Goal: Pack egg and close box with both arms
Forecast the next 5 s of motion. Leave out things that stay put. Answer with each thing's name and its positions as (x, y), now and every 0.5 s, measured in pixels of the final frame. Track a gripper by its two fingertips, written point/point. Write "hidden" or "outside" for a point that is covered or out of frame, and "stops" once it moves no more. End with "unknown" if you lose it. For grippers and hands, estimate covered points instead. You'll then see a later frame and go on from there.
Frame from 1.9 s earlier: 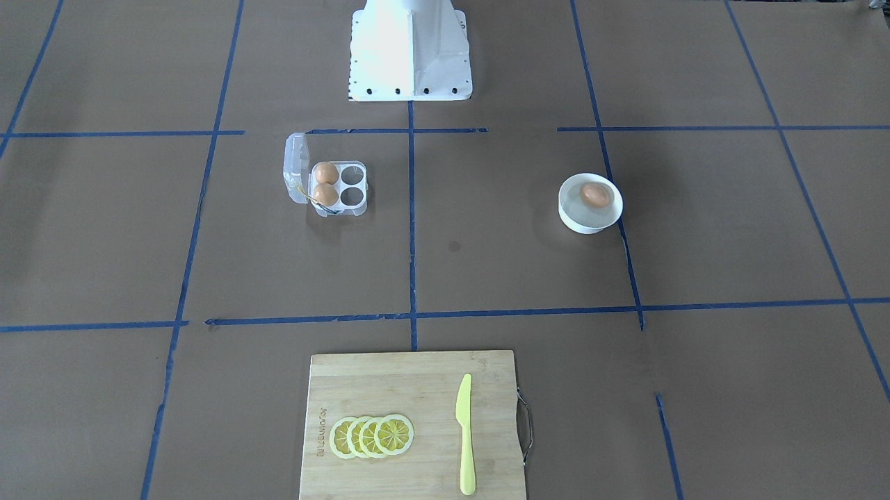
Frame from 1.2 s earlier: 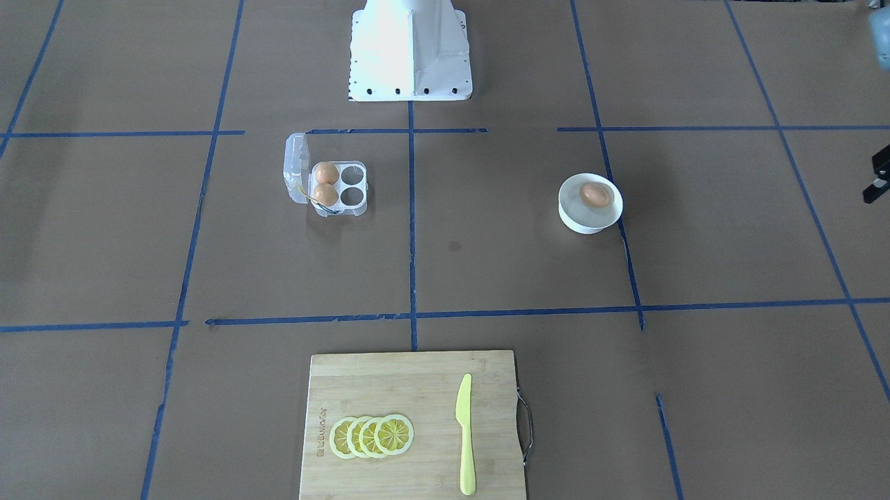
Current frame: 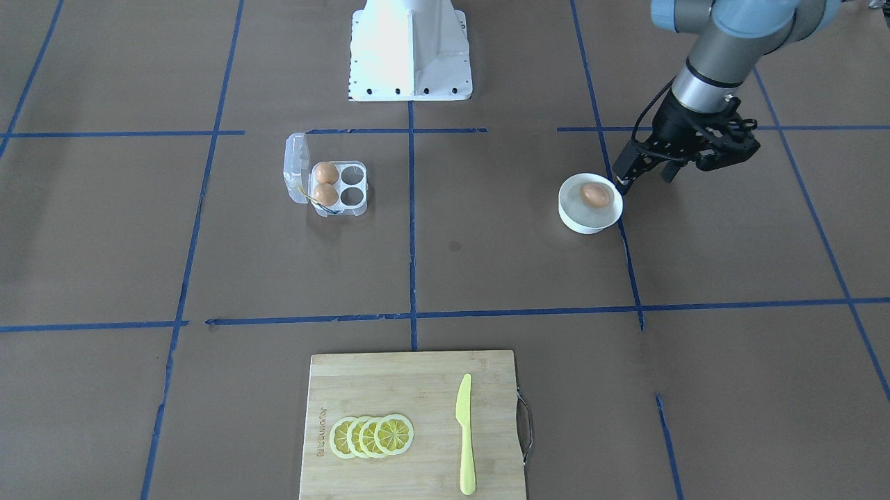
robot's left gripper: (665, 181)/(623, 192) (632, 188)/(590, 203) (621, 194)/(583, 209) (615, 193)/(578, 208) (612, 193)/(576, 207) (608, 192)/(574, 206) (609, 194)/(575, 208) (609, 196)/(576, 210) (608, 195)/(575, 209) (606, 195)/(573, 208) (599, 194)/(566, 207)

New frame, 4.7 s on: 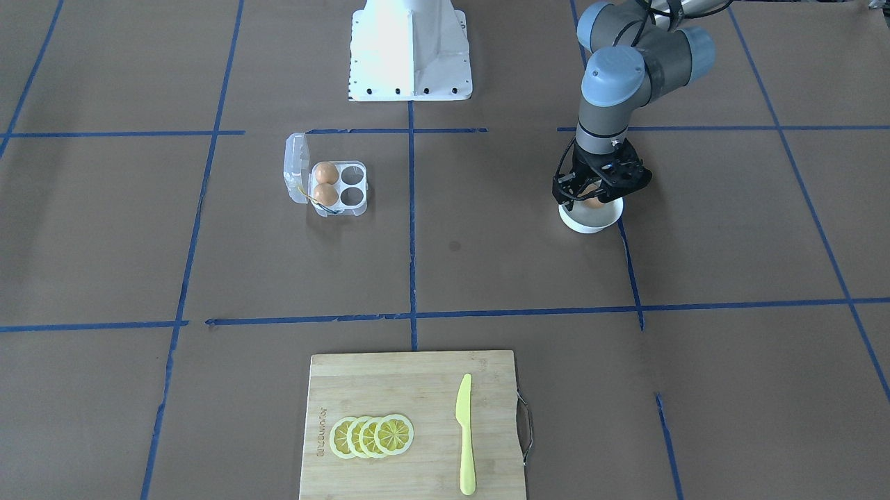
brown egg: (592, 196) (589, 196) (587, 197) (584, 199) (588, 196) (534, 192) (473, 188) (414, 185) (365, 191) (353, 191) (351, 191)
robot's left gripper: (604, 194)/(570, 208) (598, 194)/(566, 207) (595, 196)/(569, 207) (592, 198)/(572, 206) (595, 195)/(574, 203) (594, 172)/(573, 181) (520, 179)/(496, 184) (423, 191)/(399, 187) (369, 198)/(344, 191) (360, 194)/(337, 186) (356, 187)/(332, 178)

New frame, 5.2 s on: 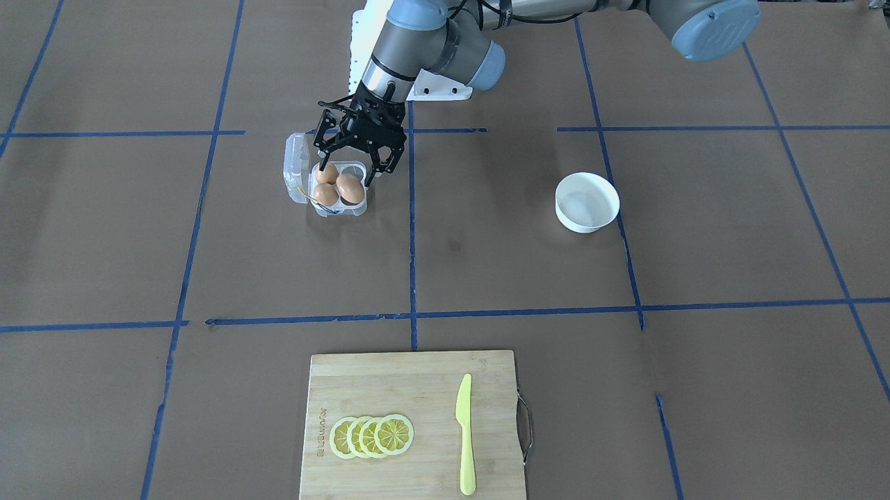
robot's left gripper: (361, 185)/(325, 172) (368, 182)/(320, 164) (416, 191)/(365, 174) (507, 200)/(449, 185) (623, 213)/(559, 201) (729, 225)/(657, 214) (789, 231)/(712, 217) (793, 235)/(717, 221) (795, 237)/(720, 222) (836, 233)/(763, 216) outside/(874, 230)
robot's right gripper: outside outside outside (4, 172)/outside (139, 180)/(106, 185) (193, 173)/(193, 173) (253, 168)/(253, 168) (316, 168)/(316, 168) (370, 154)/(370, 155) (380, 141)/(342, 154) (294, 166)/(236, 179)

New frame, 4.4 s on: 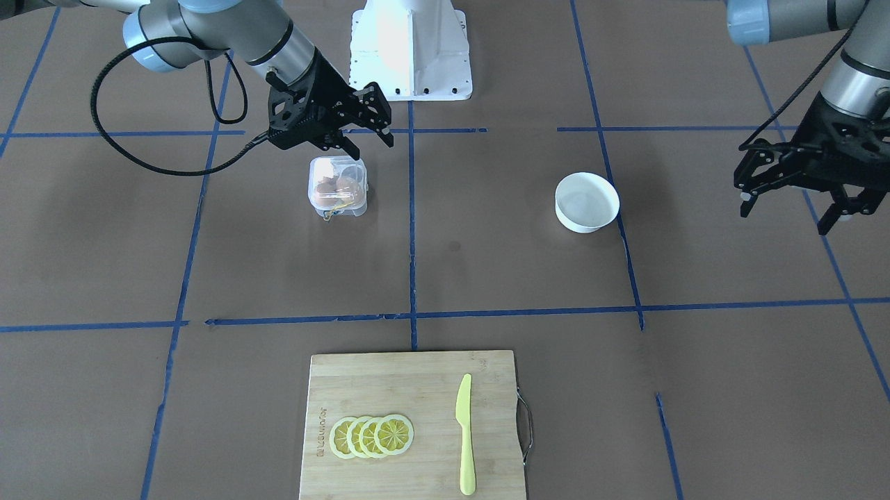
robot's left gripper: (816, 231)/(744, 215) outside/(847, 228) outside outside outside outside outside outside outside outside outside
robot's right gripper: (385, 142)/(358, 153) (325, 156)/(271, 169) (150, 190)/(78, 206) outside outside outside outside stops

